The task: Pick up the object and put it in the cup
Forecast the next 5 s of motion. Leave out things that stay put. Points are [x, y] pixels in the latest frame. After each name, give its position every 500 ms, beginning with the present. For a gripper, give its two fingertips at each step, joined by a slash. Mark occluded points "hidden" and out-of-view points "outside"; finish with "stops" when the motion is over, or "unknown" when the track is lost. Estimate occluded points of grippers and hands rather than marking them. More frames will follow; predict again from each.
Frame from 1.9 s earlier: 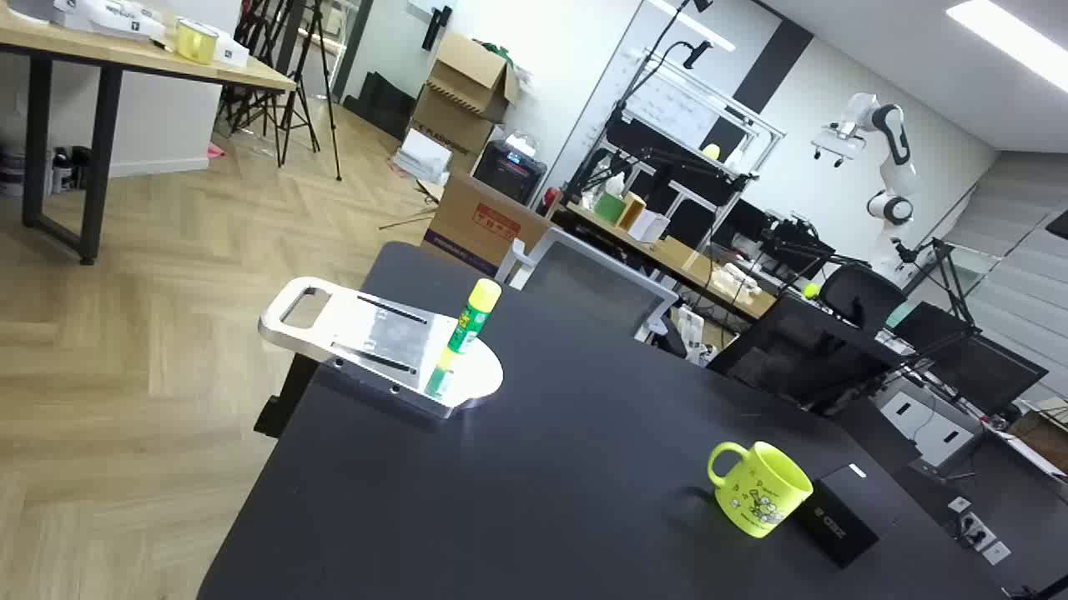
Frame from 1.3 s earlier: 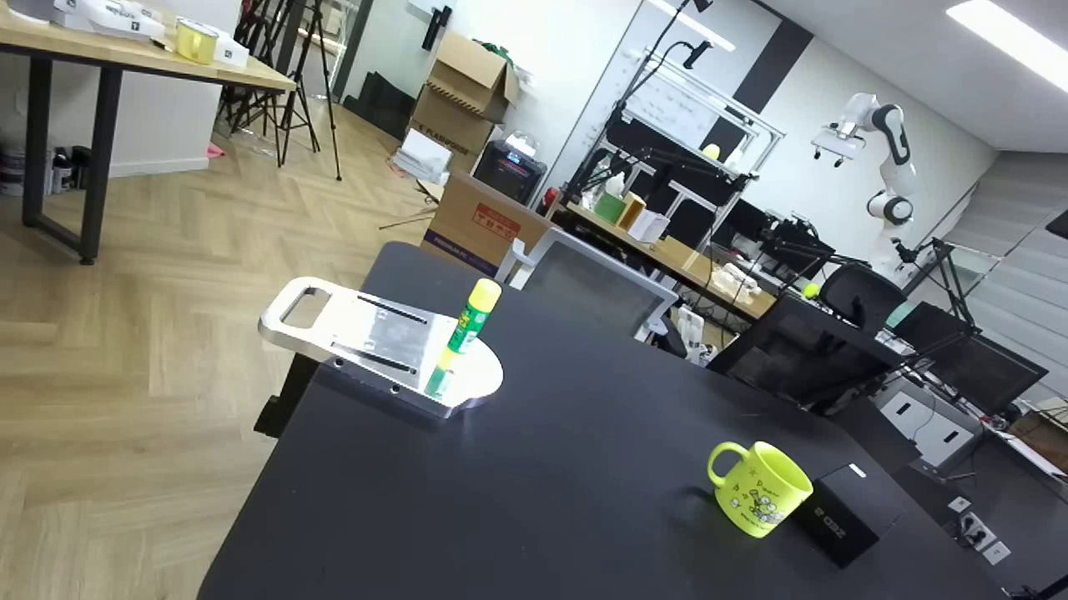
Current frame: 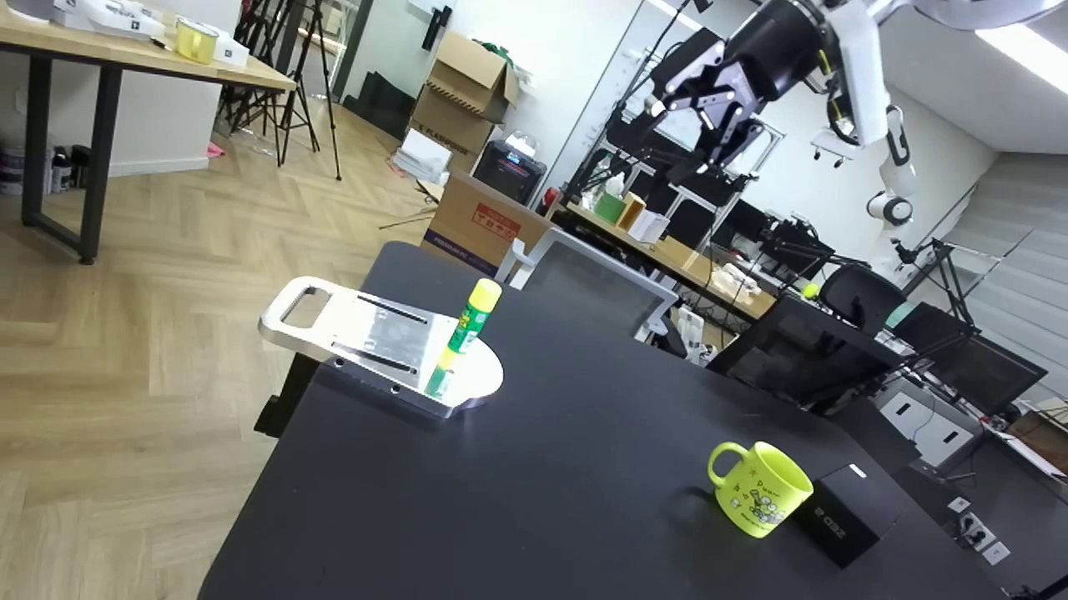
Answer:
gripper: [671, 178]/[634, 137] [633, 175]/[599, 131] [622, 185]/[587, 146] [583, 241]/[545, 224] [551, 266]/[511, 261] [525, 284]/[483, 281] [512, 293]/[470, 290] [500, 286]/[478, 281] [539, 233]/[537, 232] [552, 230]/[531, 211] [524, 275]/[483, 252]

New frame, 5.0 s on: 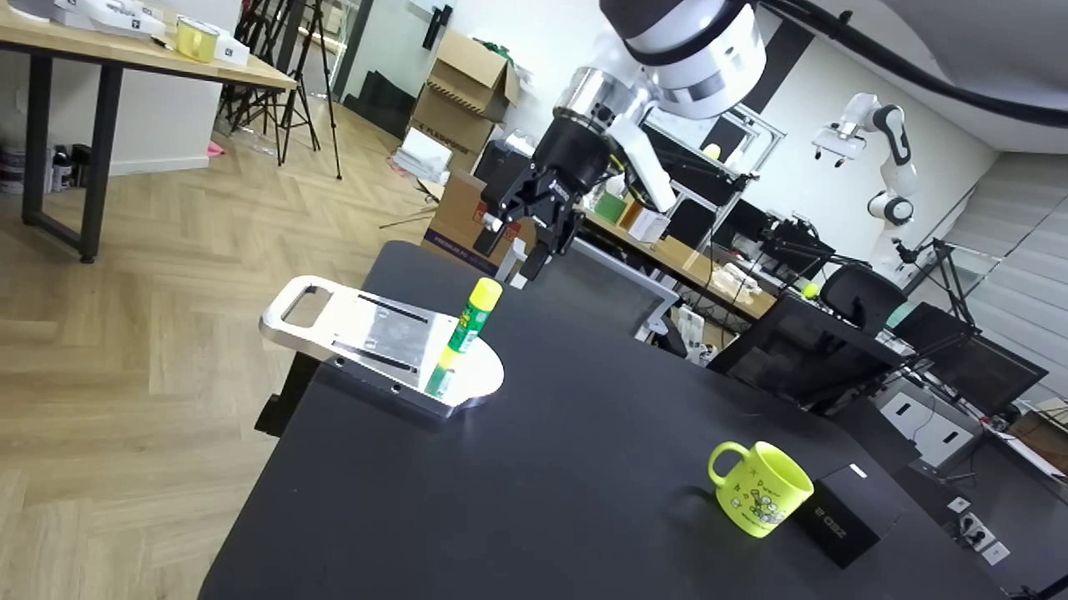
green and yellow glue stick: [474, 317] [474, 317] [473, 316] [471, 315] [511, 274] [608, 271] [726, 313] [797, 393] [813, 433] [824, 454] [827, 453]
gripper: [524, 275]/[483, 252] [525, 296]/[482, 291] [516, 302]/[476, 300] [489, 303]/[471, 303] [510, 262]/[494, 261] [623, 229]/[609, 226] [750, 297]/[736, 292] [816, 378]/[800, 372] [837, 435]/[819, 428] [844, 441]/[825, 434] [854, 434]/[835, 426]

